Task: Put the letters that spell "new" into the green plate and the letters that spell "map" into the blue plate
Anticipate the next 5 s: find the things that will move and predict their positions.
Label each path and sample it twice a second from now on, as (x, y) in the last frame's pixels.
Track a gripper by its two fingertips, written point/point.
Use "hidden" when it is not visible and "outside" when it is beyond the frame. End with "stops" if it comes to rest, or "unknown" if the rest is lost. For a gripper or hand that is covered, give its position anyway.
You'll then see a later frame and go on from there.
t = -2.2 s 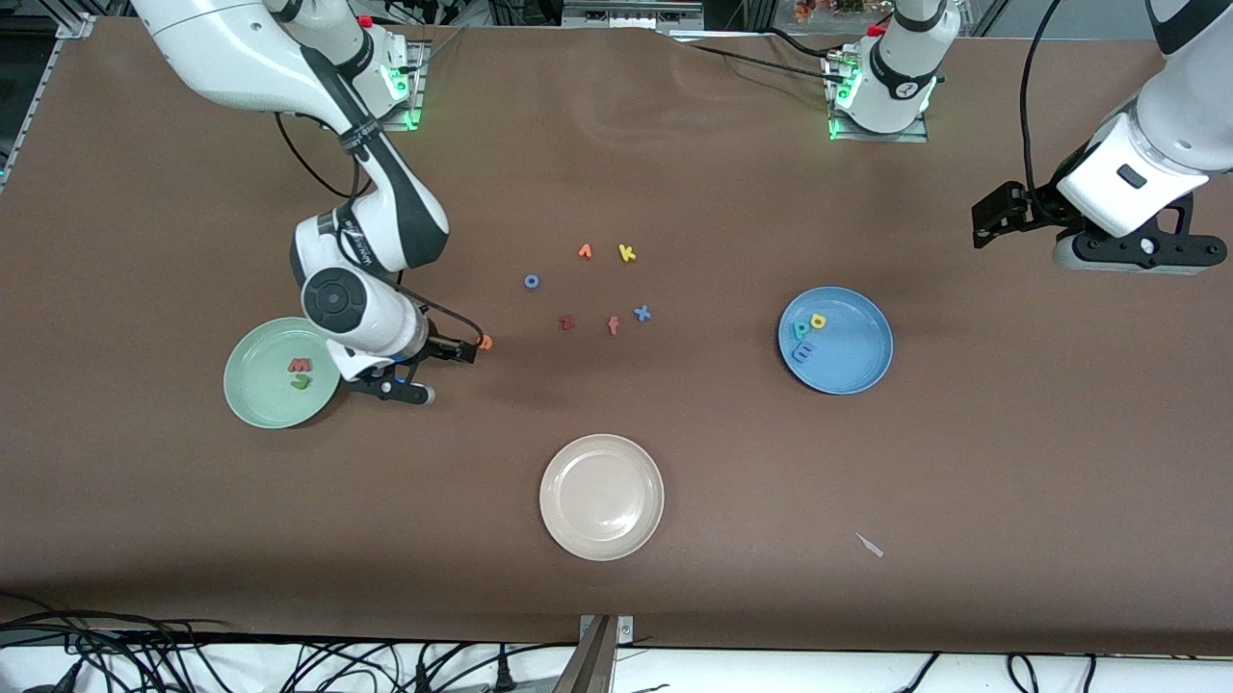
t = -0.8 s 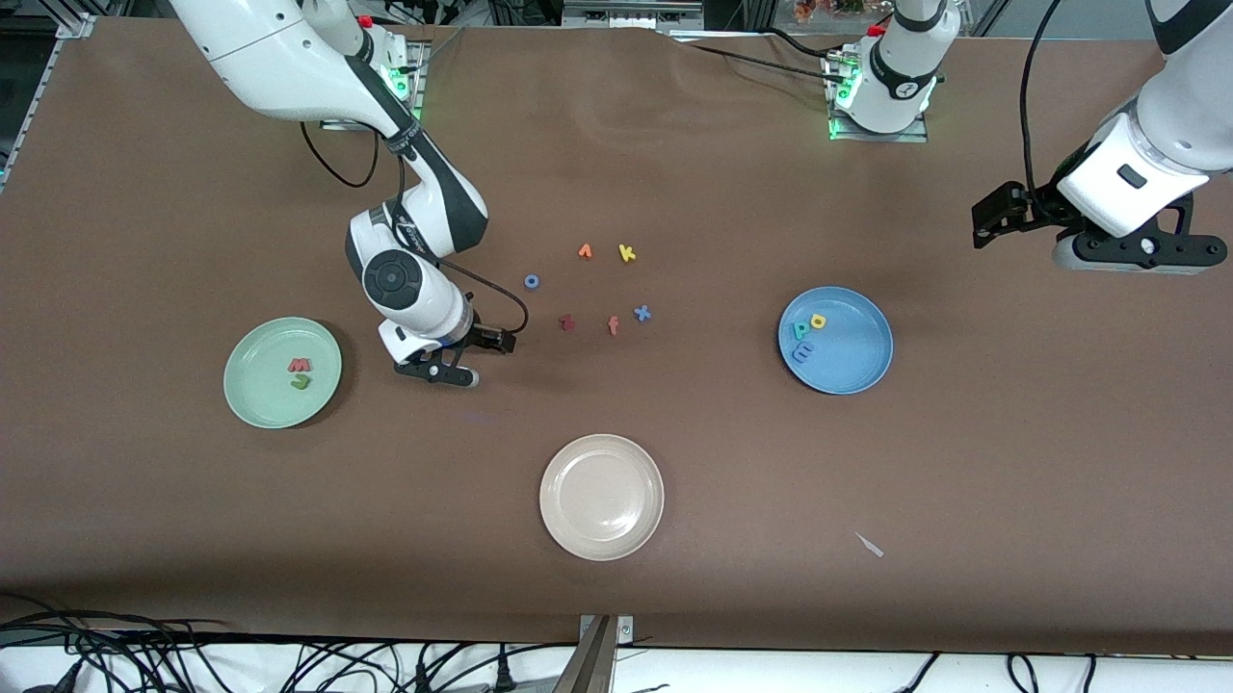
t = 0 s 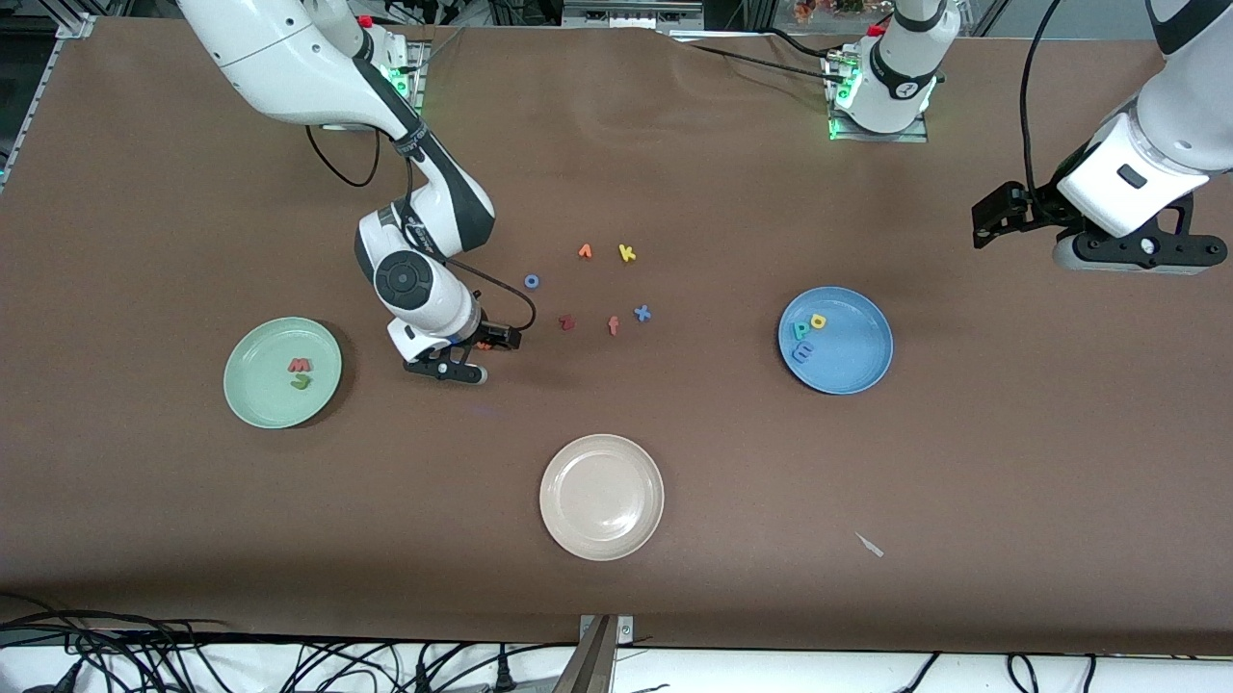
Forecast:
small orange letter e: (485, 343) (485, 343) (485, 343) (485, 343) (485, 343) (485, 343) (485, 343) (485, 344) (471, 350) (422, 360) hidden
robot's right gripper: (462, 337)/(507, 345) (466, 338)/(505, 345) (468, 338)/(503, 345) (468, 338)/(503, 345) (469, 338)/(502, 344) (473, 340)/(498, 344) (476, 341)/(495, 344) (478, 342)/(493, 344) (472, 349)/(487, 351) (397, 361)/(413, 361) (319, 367)/(336, 366)

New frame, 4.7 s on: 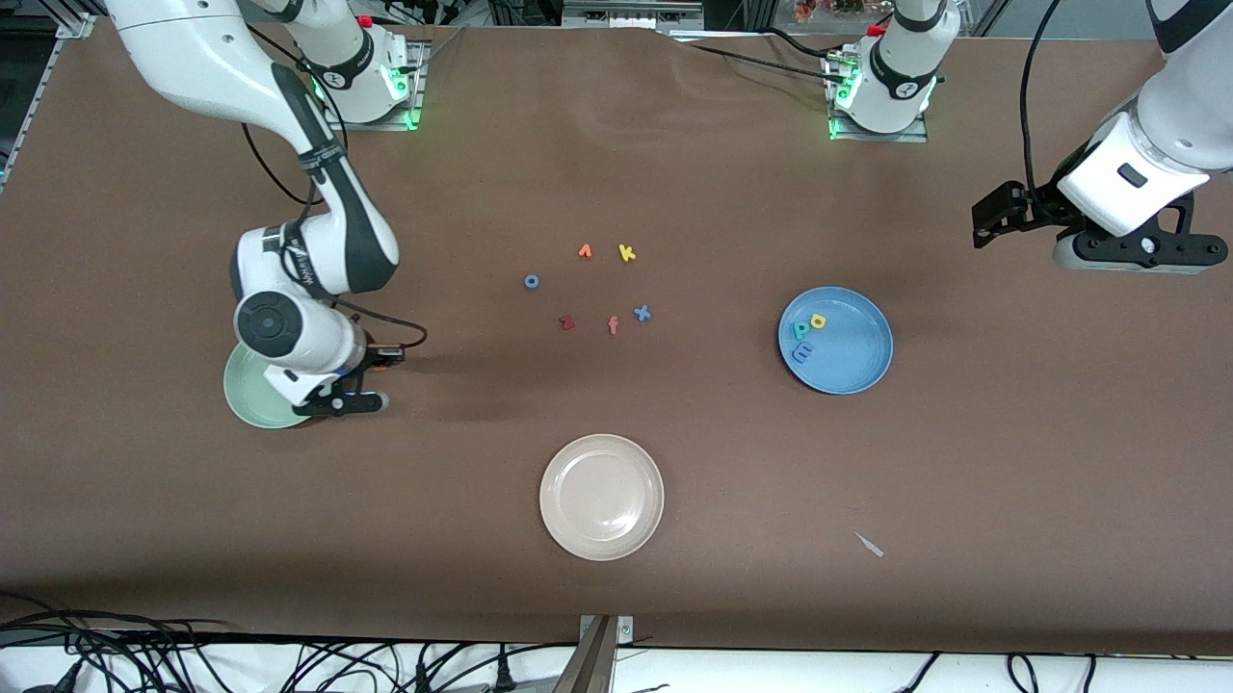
robot's right gripper: (369, 363)/(385, 362) (302, 367)/(318, 366) (285, 365)/(312, 364) (273, 362)/(326, 360) (290, 359)/(344, 353) (301, 352)/(356, 343) (291, 336)/(352, 323) (178, 296)/(250, 287) (109, 245)/(185, 245) (76, 219)/(155, 222) (90, 217)/(169, 218)

